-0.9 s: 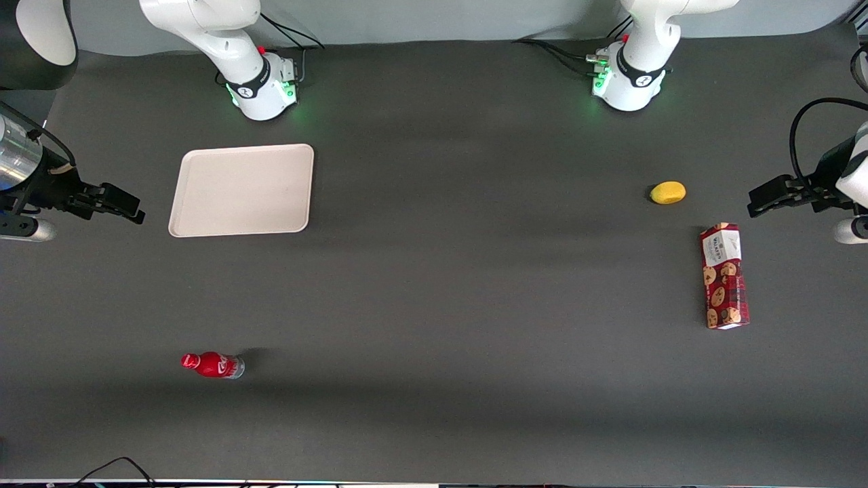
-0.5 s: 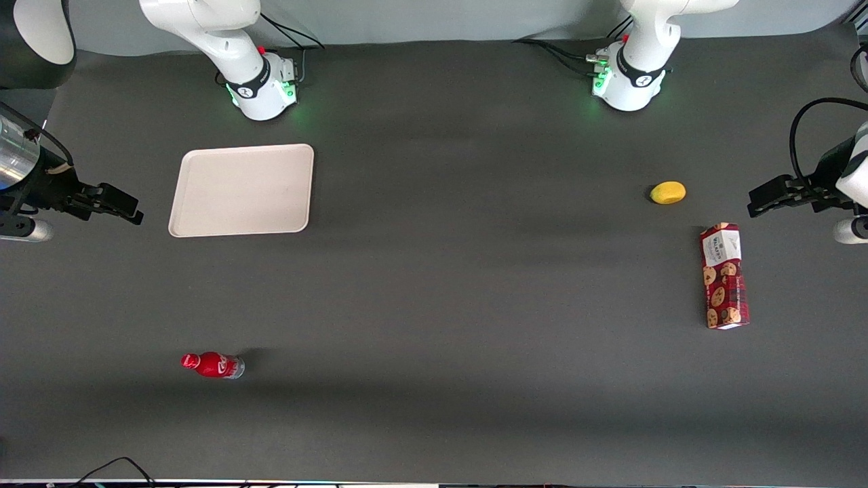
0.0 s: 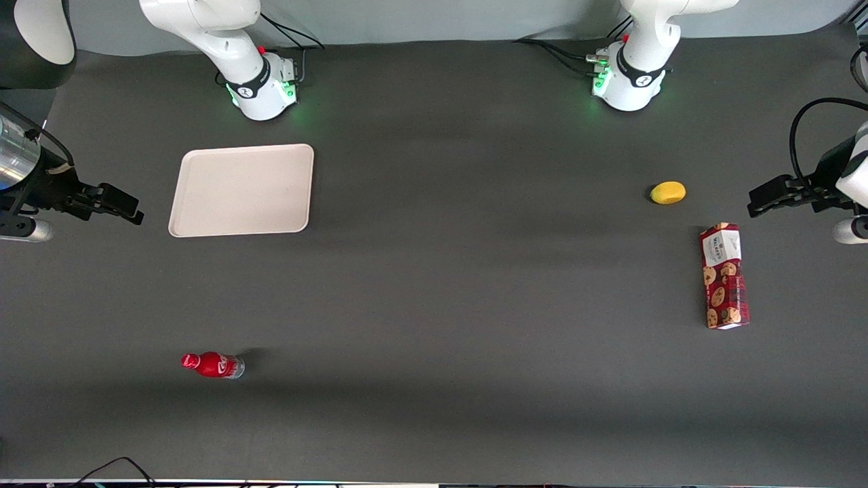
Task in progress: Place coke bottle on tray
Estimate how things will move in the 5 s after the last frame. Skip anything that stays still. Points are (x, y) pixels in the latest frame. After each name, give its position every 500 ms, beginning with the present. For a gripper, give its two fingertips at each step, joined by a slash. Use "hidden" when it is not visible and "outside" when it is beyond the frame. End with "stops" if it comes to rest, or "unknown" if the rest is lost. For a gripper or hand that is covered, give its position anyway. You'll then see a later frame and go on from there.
red coke bottle: (214, 365) (214, 365) (214, 365) (214, 365) (214, 365) (214, 365) (214, 365) (214, 365) (214, 365) (205, 359) (188, 336)
gripper: (92, 216)/(140, 220) (90, 225)/(138, 229) (110, 280)/(157, 282) (144, 327)/(189, 323) (165, 349)/(206, 340) (174, 366)/(215, 355) (178, 367)/(218, 355) (180, 366)/(219, 355) (194, 366)/(209, 361) (192, 367)/(208, 361) (145, 318)/(163, 310)

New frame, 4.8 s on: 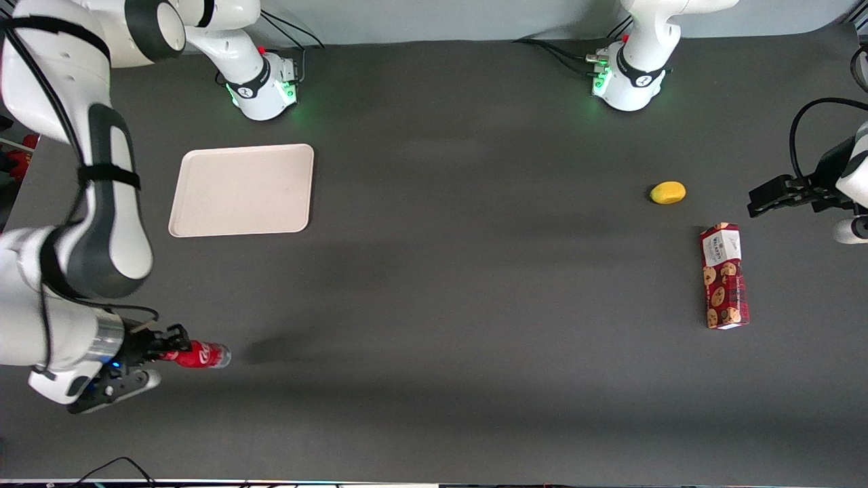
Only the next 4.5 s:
red coke bottle: (197, 355) (179, 317) (164, 279) (162, 243) (162, 213) (165, 202) stops
gripper: (172, 355)/(189, 348) (124, 288)/(143, 279) (140, 287)/(158, 280) (143, 232)/(160, 227) (140, 208)/(155, 204) (145, 196)/(158, 193) (144, 197)/(163, 193) (113, 198)/(151, 190) (66, 215)/(119, 205) (63, 239)/(120, 229)

